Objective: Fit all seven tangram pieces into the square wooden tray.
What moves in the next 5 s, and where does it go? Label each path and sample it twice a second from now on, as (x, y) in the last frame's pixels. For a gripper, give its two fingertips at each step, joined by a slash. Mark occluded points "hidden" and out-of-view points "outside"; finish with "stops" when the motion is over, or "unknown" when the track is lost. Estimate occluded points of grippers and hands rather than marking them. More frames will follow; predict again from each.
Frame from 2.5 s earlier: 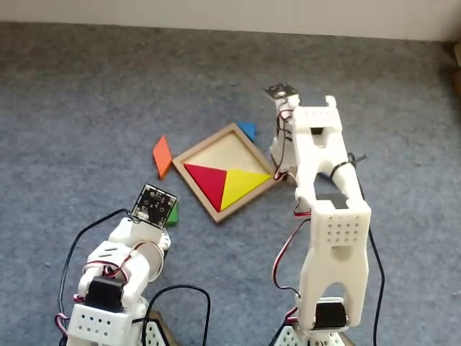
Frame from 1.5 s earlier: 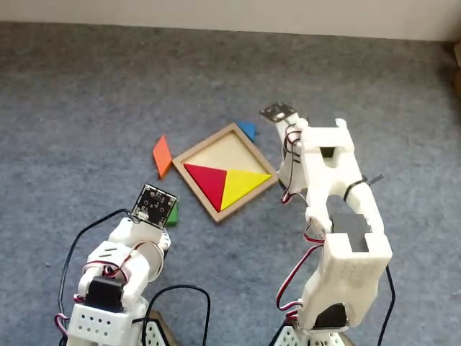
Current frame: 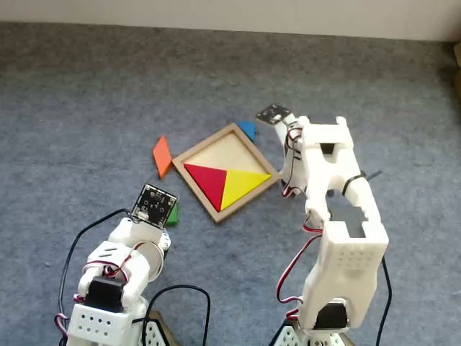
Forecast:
large yellow triangle: (240, 185) (240, 185) (240, 185) (240, 185) (240, 185) (239, 186) (238, 187) (235, 195) stops
right gripper: (303, 174)/(286, 185) (306, 173)/(292, 184) (310, 171)/(295, 182) (281, 168)/(265, 179) (251, 166)/(236, 176) (252, 168)/(236, 178) (253, 169)/(237, 180) (271, 180)/(254, 190) (308, 205)/(289, 212) (317, 239)/(300, 243) (315, 241)/(298, 245)

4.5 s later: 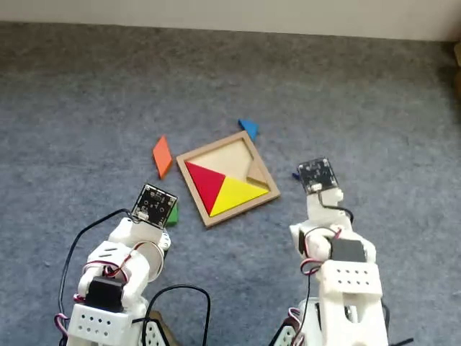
left gripper: (151, 244)/(160, 247) (153, 248)/(162, 252) (153, 249)/(163, 254) (147, 230)/(166, 241) (142, 224)/(175, 232) (143, 222)/(185, 228) (149, 218)/(181, 224) (152, 214)/(182, 221) (157, 207)/(187, 215) (158, 204)/(188, 211) (153, 205)/(184, 212)
right gripper: (317, 239)/(300, 243) (315, 241)/(298, 245) (313, 244)/(297, 247) (313, 247)/(297, 251) stops

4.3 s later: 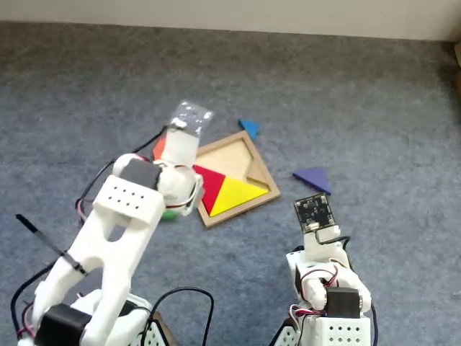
green square: (165, 209) (164, 210) (164, 210) (164, 210) (163, 210) (161, 209) (166, 206) (180, 200) (180, 198) (180, 195) (175, 190)
left gripper: (160, 203)/(189, 211) (155, 205)/(186, 211) (150, 206)/(182, 212) (145, 208)/(178, 212) (147, 208)/(177, 214) (147, 208)/(175, 213) (146, 204)/(170, 209) (149, 197)/(171, 201) (154, 196)/(181, 203) (160, 196)/(191, 204) (155, 187)/(190, 194)

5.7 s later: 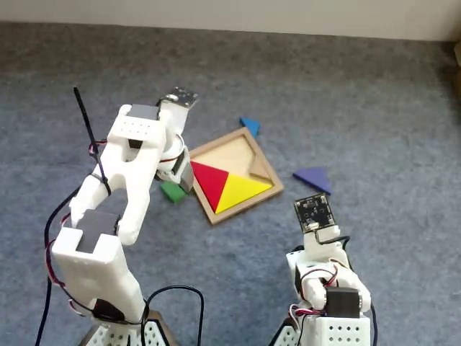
small tan triangle: (259, 169) (259, 169) (259, 169) (260, 169) (260, 169) (260, 169) (260, 169) (261, 169) (261, 170) (265, 175) (267, 177)
green square: (174, 189) (174, 189) (176, 189) (179, 189) (181, 183) hidden hidden hidden (241, 160) (247, 166) (250, 169)
left gripper: (157, 177)/(189, 192) (162, 180)/(191, 196) (165, 182)/(192, 199) (167, 183)/(192, 200) (170, 178)/(196, 194) (195, 169)/(219, 183) (212, 161)/(236, 173) (213, 155)/(239, 165) (215, 152)/(241, 160) (217, 158)/(237, 166) (219, 161)/(237, 170)

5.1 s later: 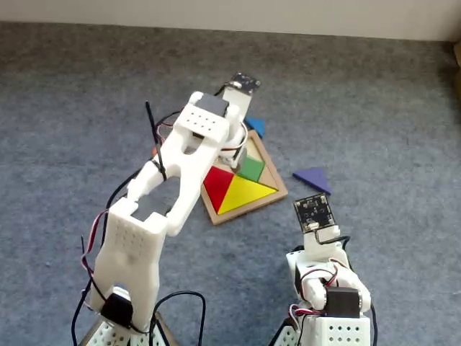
orange parallelogram: (162, 156) (162, 156) (162, 157) (167, 157) (190, 150) (216, 150) (226, 153) (224, 155) (223, 155) (214, 157) (214, 157)
left gripper: (219, 161)/(238, 170) (165, 146)/(194, 154) (154, 148)/(179, 155) (158, 153)/(178, 157) (182, 145)/(201, 155) (209, 144)/(223, 160) (219, 145)/(231, 163) (216, 143)/(230, 162) (207, 147)/(224, 167) (192, 146)/(207, 163) (203, 132)/(230, 142)

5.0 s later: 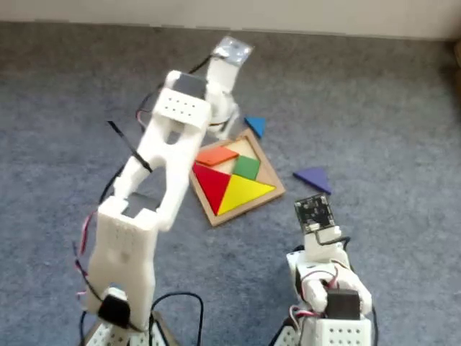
left gripper: (203, 132)/(230, 142) (209, 129)/(237, 137) (215, 126)/(244, 131) (157, 117)/(189, 121) (108, 145)/(140, 146) (97, 194)/(124, 193) (104, 224)/(124, 223) (115, 239)/(130, 239) (121, 246)/(134, 247) (124, 251)/(136, 252) (124, 251)/(136, 252)
right gripper: (313, 249)/(297, 253) (313, 249)/(297, 253) (313, 249)/(297, 253) (313, 249)/(297, 253) (313, 249)/(297, 253) (313, 249)/(297, 253) (313, 249)/(297, 253) (318, 230)/(304, 234) (321, 206)/(306, 208) (318, 185)/(303, 188) (297, 159)/(280, 161)

